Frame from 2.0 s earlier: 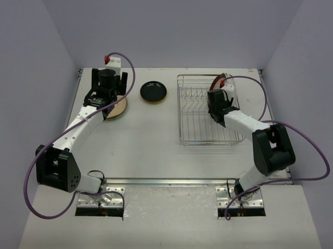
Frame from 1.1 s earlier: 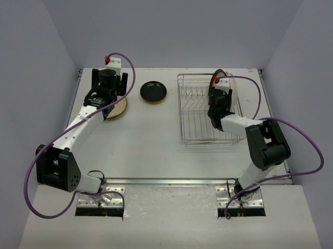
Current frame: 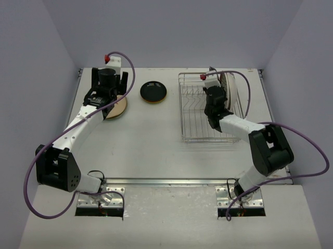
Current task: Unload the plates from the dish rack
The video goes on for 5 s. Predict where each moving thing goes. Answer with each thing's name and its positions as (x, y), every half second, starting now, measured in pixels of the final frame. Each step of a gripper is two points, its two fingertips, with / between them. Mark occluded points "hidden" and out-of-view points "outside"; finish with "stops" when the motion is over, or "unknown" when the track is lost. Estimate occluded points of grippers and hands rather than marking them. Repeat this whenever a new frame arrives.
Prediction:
red-rimmed beige plate: (216, 86) (218, 72) (209, 76) (201, 86) (192, 96) (181, 96) (176, 99) (138, 92) (103, 87) (106, 96) (107, 101)
robot's left gripper: (100, 81)/(119, 84) (100, 78)/(121, 82) (115, 80)/(134, 85) (136, 85)/(150, 91) (150, 95)/(159, 98) (155, 98)/(162, 99) (161, 103)/(162, 103) (147, 102)/(147, 102) (95, 97)/(96, 96) (100, 105)/(100, 104) (97, 108)/(99, 104)
robot's right gripper: (220, 87)/(222, 87) (220, 73)/(222, 72) (214, 76)/(216, 75) (215, 83)/(218, 82) (204, 91)/(206, 91) (194, 92)/(195, 92) (189, 95)/(190, 95) (182, 94)/(190, 96) (183, 96)/(192, 98) stops

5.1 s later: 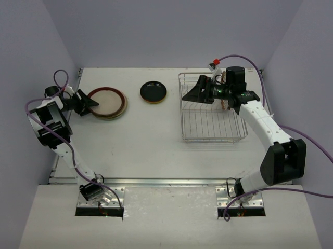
robot's left gripper: (95, 109)/(99, 105) (86, 109)/(96, 104) (86, 108)/(101, 105) (80, 105)/(96, 102) (75, 95)/(93, 93) (101, 85)/(120, 88) (99, 85)/(118, 88) stops
robot's right gripper: (183, 98)/(192, 100) (183, 98)/(192, 100) (183, 99)/(192, 101) (183, 98)/(192, 100) (191, 91)/(204, 92) (222, 92)/(232, 92) (220, 96)/(232, 96) (219, 97)/(231, 97) (215, 98)/(226, 98) (217, 97)/(228, 97) (219, 89)/(230, 88)

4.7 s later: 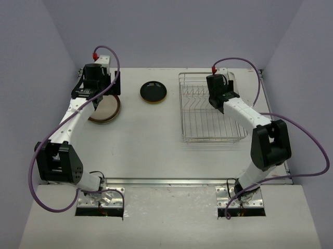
flower-patterned plate with orange rim: (225, 90) (225, 90) (224, 89) (220, 87) (214, 86) (192, 92) (186, 99) (174, 104) (155, 100) (136, 97) (109, 95)
robot's left gripper: (98, 85)/(117, 88) (98, 85)/(117, 88) (98, 85)/(117, 87) (98, 85)/(117, 87) (99, 85)/(118, 87) (103, 80)/(121, 82) (123, 92)/(132, 94) (149, 106)/(156, 111) (157, 112)/(157, 113) (127, 102)/(127, 102) (92, 102)/(92, 102)
robot's right gripper: (219, 97)/(230, 96) (218, 87)/(229, 85) (226, 82)/(228, 81) (222, 78)/(222, 78) (212, 76)/(212, 75) (197, 74)/(197, 74) (194, 91)/(194, 91) (182, 100)/(182, 100) (179, 102)/(179, 102) (174, 98)/(188, 94) (181, 96)/(197, 93)

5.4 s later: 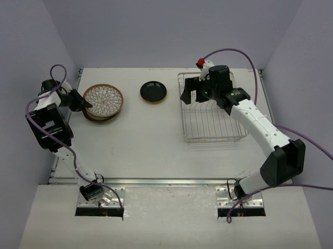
flower-patterned plate with orange rim: (230, 90) (230, 90) (230, 90) (230, 90) (231, 90) (231, 88) (231, 84) (233, 75) (226, 76) (224, 73) (222, 65)
robot's left gripper: (92, 106)/(92, 106) (87, 111)/(92, 106) (65, 99)/(78, 95) (72, 85)/(89, 85) (76, 87)/(93, 87) (76, 87)/(95, 88) (79, 88)/(98, 88) (82, 88)/(102, 88) (83, 89)/(102, 89) (83, 89)/(102, 89) (85, 84)/(104, 85)
robot's right gripper: (182, 97)/(198, 93) (182, 98)/(199, 94) (199, 92)/(218, 88) (217, 86)/(233, 81) (224, 84)/(233, 81) (233, 80)/(233, 80) (234, 74)/(234, 74) (230, 63)/(230, 63) (223, 64)/(223, 64) (219, 71)/(219, 71) (224, 52)/(224, 52)

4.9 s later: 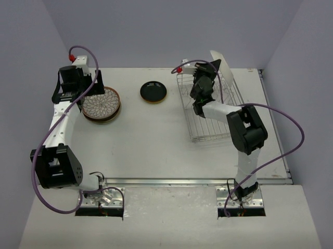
flower-patterned plate with orange rim: (222, 68) (220, 61) (182, 119) (178, 118) (175, 117) (173, 119) (111, 99) (96, 100) (98, 102) stops
robot's left gripper: (85, 86)/(104, 87) (105, 82)/(121, 86) (144, 99)/(152, 102) (155, 113)/(160, 115) (162, 118)/(163, 118) (157, 118)/(157, 118) (96, 105)/(96, 104) (84, 107)/(84, 107) (85, 108)/(89, 104) (74, 95)/(92, 93) (106, 81)/(124, 88)
robot's right gripper: (220, 59)/(220, 59) (222, 56)/(222, 56) (192, 102)/(192, 102) (190, 100)/(190, 100) (187, 99)/(187, 99) (178, 97)/(191, 94) (180, 94)/(194, 92) (179, 96)/(194, 93) (179, 97)/(194, 95) (186, 94)/(203, 92) (209, 101)/(228, 99)

